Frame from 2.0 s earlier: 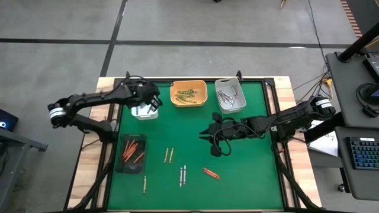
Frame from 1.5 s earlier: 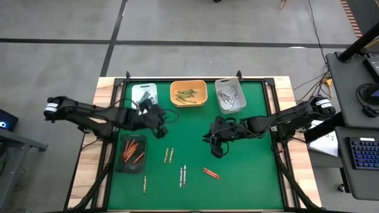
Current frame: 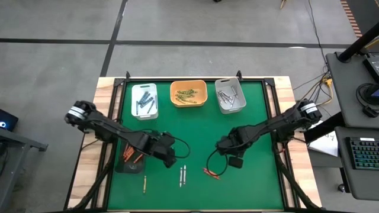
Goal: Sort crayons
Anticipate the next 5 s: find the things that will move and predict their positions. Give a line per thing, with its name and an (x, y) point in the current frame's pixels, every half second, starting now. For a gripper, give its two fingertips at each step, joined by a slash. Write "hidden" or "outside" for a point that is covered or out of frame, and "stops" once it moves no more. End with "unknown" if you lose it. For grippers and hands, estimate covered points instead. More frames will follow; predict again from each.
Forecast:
yellow-green crayon: hidden hidden hidden hidden hidden hidden hidden (182, 139) (184, 136) (188, 131) (188, 121)
robot's left gripper: (169, 148)/(170, 150) (165, 150)/(167, 152) (164, 149)/(168, 154) (164, 150)/(167, 154) (165, 151)/(165, 152) (172, 147)/(172, 147) (187, 141)/(187, 141) (185, 138)/(185, 138) (191, 135)/(191, 135) (191, 130)/(191, 130) (193, 130)/(193, 130)
robot's right gripper: (237, 152)/(238, 150) (245, 153)/(245, 151) (246, 154)/(246, 151) (245, 154)/(245, 152) (243, 154)/(244, 152) (234, 155)/(234, 152) (214, 161)/(214, 159) (211, 148)/(211, 145) (197, 139)/(197, 135) (193, 137)/(193, 130) (189, 134)/(189, 130)

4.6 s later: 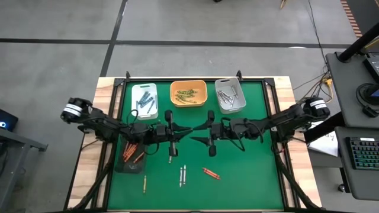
yellow-green crayon: (189, 130) (188, 119) (187, 107) (186, 98) (184, 96) (188, 97) stops
robot's left gripper: (192, 129)/(192, 129) (193, 129)/(193, 130) (188, 123)/(189, 129) (170, 108)/(172, 113) (169, 111)/(172, 116) (169, 115)/(172, 120) (170, 127)/(172, 131) (172, 144)/(175, 148) (169, 149)/(172, 153) (170, 151)/(174, 155) (171, 153)/(173, 154)
robot's right gripper: (191, 137)/(191, 130) (189, 133)/(189, 131) (189, 120)/(189, 120) (189, 96)/(189, 96) (192, 91)/(193, 89) (193, 91)/(195, 88) (197, 111)/(198, 107) (200, 130)/(200, 126) (213, 138)/(213, 134) (220, 137)/(220, 133) (220, 138)/(221, 134)

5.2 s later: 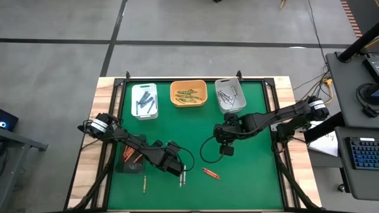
yellow-green crayon: hidden hidden (188, 149) (184, 143) (185, 140) (186, 138) (185, 133) (185, 111) (182, 96) (184, 95) (186, 96)
robot's left gripper: (172, 153)/(172, 154) (176, 152)/(176, 152) (189, 149)/(189, 149) (186, 142)/(186, 142) (187, 141)/(187, 141) (188, 138)/(188, 138) (185, 132)/(186, 138) (167, 117)/(169, 125) (159, 111)/(161, 119) (161, 113)/(163, 121) (163, 115)/(164, 123)
robot's right gripper: (220, 138)/(221, 134) (215, 142)/(215, 138) (200, 148)/(199, 144) (193, 149)/(192, 145) (187, 145)/(186, 140) (183, 144)/(182, 139) (181, 136)/(181, 136) (185, 107)/(185, 107) (185, 95)/(185, 94) (185, 95)/(185, 95) (190, 95)/(190, 95)

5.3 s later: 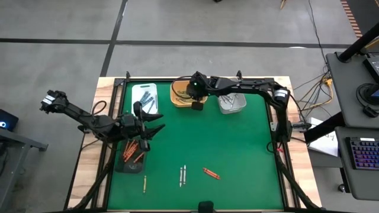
robot's left gripper: (163, 116)/(165, 124) (166, 122)/(168, 129) (175, 132)/(177, 138) (179, 142)/(182, 149) (177, 148)/(178, 155) (176, 152)/(178, 159) (177, 153)/(179, 160) (177, 151)/(179, 158) (177, 151)/(179, 158) (177, 151)/(179, 158) (188, 161)/(189, 169)
robot's right gripper: (191, 94)/(191, 92) (191, 94)/(192, 89) (203, 102)/(204, 99) (211, 124)/(211, 121) (215, 153)/(216, 150) (220, 170)/(221, 166) (217, 173)/(218, 170) (212, 173)/(213, 169) (210, 172)/(212, 168) (210, 167)/(211, 165) (210, 159)/(210, 158)

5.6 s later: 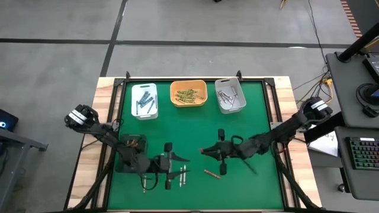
red crayon: (203, 151) (201, 155) (196, 154) (194, 153) (184, 148) (153, 139) hidden hidden hidden (133, 164) (133, 164)
robot's left gripper: (190, 162)/(190, 170) (193, 152)/(193, 160) (198, 152)/(198, 160) (198, 156)/(198, 156) (188, 149)/(188, 150) (150, 145)/(150, 145) (128, 156)/(128, 156) (127, 154)/(130, 156) (130, 157)/(133, 159) (149, 173)/(152, 176) (139, 202)/(141, 205)
robot's right gripper: (201, 152)/(201, 152) (200, 154)/(200, 154) (195, 154)/(195, 154) (195, 154)/(194, 153) (199, 145)/(199, 139) (200, 142)/(201, 136) stops

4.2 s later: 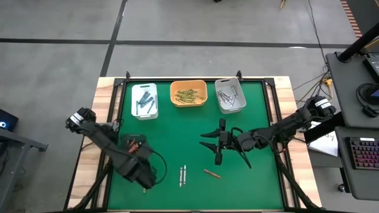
yellow-green crayon: (144, 184) hidden (144, 184) (144, 184) (144, 184) (144, 184) (144, 184) (145, 184) (149, 187) (163, 186) (183, 169)
robot's left gripper: (139, 158)/(141, 160) (150, 188)/(152, 191) (138, 203)/(141, 205) (142, 195)/(148, 200) (143, 190)/(149, 195) (143, 188)/(149, 193) (142, 185)/(148, 189) (144, 186)/(147, 188) (145, 190)/(145, 190) (160, 188)/(160, 188) (178, 169)/(178, 169)
robot's right gripper: (200, 142)/(200, 136) (200, 142)/(200, 136) (200, 142)/(200, 136) (200, 143)/(200, 137) (200, 143)/(200, 137) (200, 143)/(200, 137) (200, 143)/(201, 137) (200, 143)/(201, 137) (200, 143)/(201, 137) (200, 146)/(200, 140) (207, 149)/(206, 143)

